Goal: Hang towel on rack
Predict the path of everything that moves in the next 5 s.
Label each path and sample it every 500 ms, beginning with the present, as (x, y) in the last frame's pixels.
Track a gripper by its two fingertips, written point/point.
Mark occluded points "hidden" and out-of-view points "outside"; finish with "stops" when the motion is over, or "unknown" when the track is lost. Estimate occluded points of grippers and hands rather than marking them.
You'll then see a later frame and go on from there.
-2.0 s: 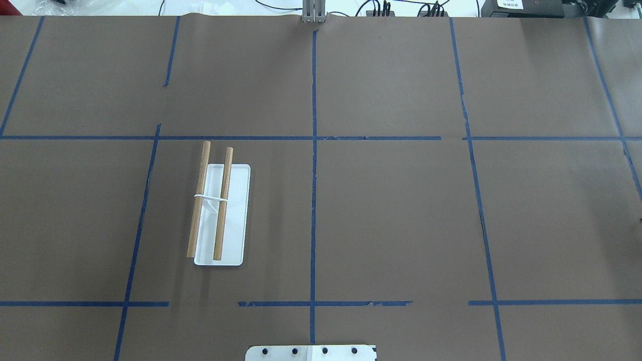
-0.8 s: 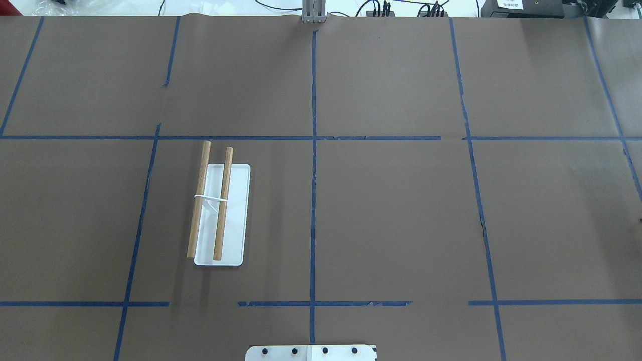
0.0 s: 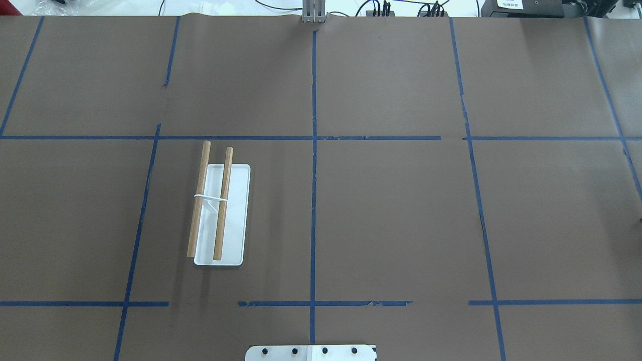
purple towel: hidden hidden hidden hidden hidden hidden hidden (548, 102) (492, 108) (437, 115) (392, 123)
robot's left gripper: outside outside outside outside outside outside outside/(32, 51) (123, 79)/(160, 70) (200, 115)/(238, 93) (250, 129)/(285, 96) (287, 144)/(320, 109)
robot's right gripper: outside outside outside outside outside outside outside (578, 71)/(579, 71) (519, 78)/(520, 78) (457, 87)/(458, 87) (406, 95)/(407, 95)

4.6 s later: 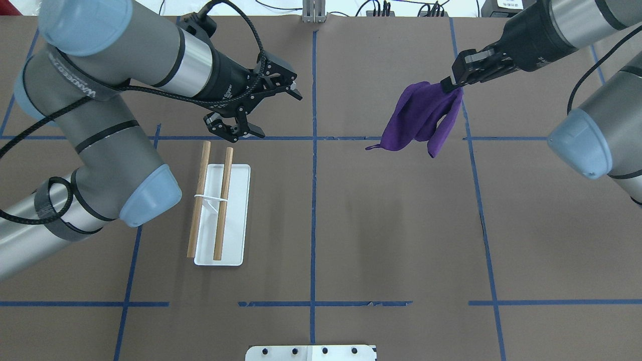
purple towel: (421, 116) (380, 125) (350, 133) (345, 137) (342, 131) (341, 129) (342, 128) (342, 128) (342, 128) (341, 128) (309, 142)
robot's left gripper: (264, 132)/(298, 98) (290, 147)/(323, 112) (294, 154)/(326, 116) (295, 156)/(322, 114) (299, 151)/(319, 106) (302, 148)/(319, 101) (306, 141)/(317, 109) (310, 135)/(316, 116) (312, 130)/(315, 121) (312, 123)/(312, 123) (309, 118)/(309, 117)
robot's right gripper: (441, 89)/(442, 89) (391, 98)/(393, 98) (359, 110)/(360, 110) (356, 111)/(357, 110) (353, 104)/(355, 104) (349, 97)/(351, 97) (349, 98)/(351, 98) (349, 99)/(350, 98) (349, 98)/(350, 97) (350, 98)/(352, 98) (350, 105)/(372, 103)

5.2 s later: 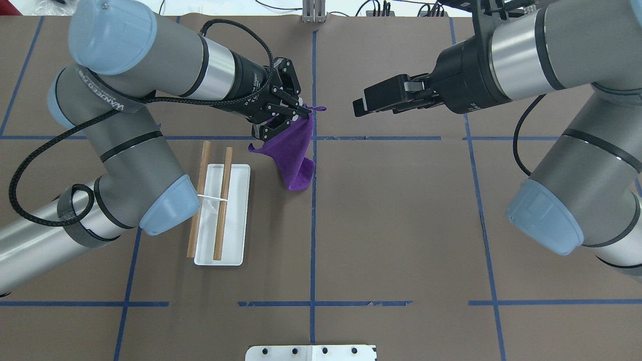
purple towel: (291, 150) (294, 162) (287, 169) (272, 175) (249, 180) (232, 185) stops
robot's left gripper: (307, 115)/(307, 115) (294, 122)/(294, 121) (262, 129)/(262, 128) (206, 145)/(206, 144) (155, 160)/(155, 160) (130, 172)/(130, 171) (120, 179)/(134, 169) (43, 174)/(78, 175) outside outside outside
robot's right gripper: (355, 110)/(388, 108) (386, 112)/(429, 114) (442, 97)/(484, 91) (522, 82)/(559, 68) (585, 70)/(618, 54) (630, 77)/outside outside outside outside outside outside

